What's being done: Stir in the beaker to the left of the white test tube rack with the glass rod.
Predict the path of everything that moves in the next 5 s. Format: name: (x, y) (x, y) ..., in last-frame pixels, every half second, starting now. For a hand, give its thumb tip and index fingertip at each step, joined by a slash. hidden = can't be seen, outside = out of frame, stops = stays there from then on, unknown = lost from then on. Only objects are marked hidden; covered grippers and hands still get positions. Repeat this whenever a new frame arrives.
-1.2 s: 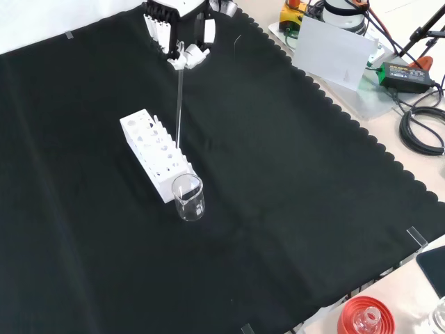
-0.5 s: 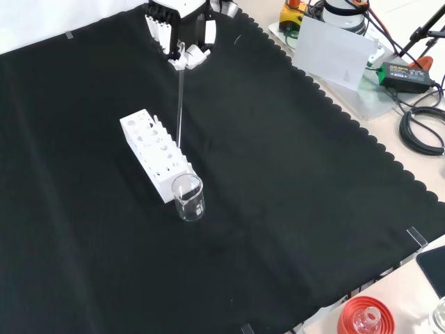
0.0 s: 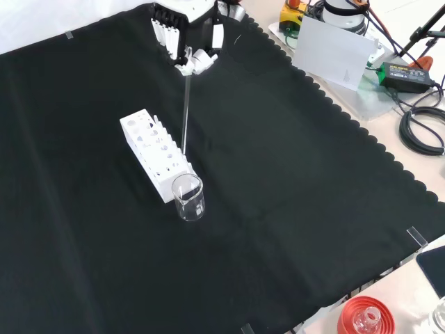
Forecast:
glass rod: (186, 101) (195, 111) (199, 122) (196, 130) (188, 131) (182, 136) (185, 147) (188, 161) (183, 165) (175, 168) (173, 159)
five-fingered robot hand: (193, 66)/(184, 70) (202, 76)/(194, 80) (205, 87)/(196, 91) (201, 95)/(192, 99) (192, 96)/(184, 100) (186, 101)/(178, 105) (188, 114)/(180, 119) (191, 129)/(183, 134) (184, 135)/(176, 140) (175, 138)/(168, 143) (171, 124)/(163, 129)

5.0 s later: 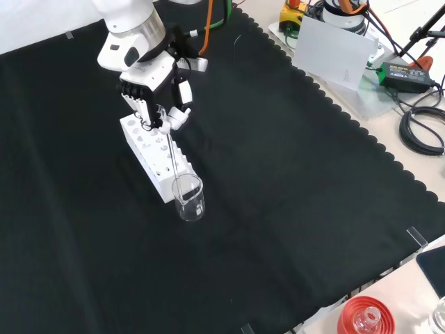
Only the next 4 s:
glass rod: (173, 159) (181, 164) (186, 171) (183, 169) (180, 166) (187, 164) (192, 170) (189, 174) (185, 173)
five-fingered robot hand: (171, 124)/(163, 129) (185, 132)/(177, 138) (188, 141)/(181, 146) (185, 138)/(178, 144) (183, 134)/(176, 140) (190, 132)/(183, 137) (195, 139)/(188, 145) (192, 144)/(185, 150) (187, 142)/(180, 148)

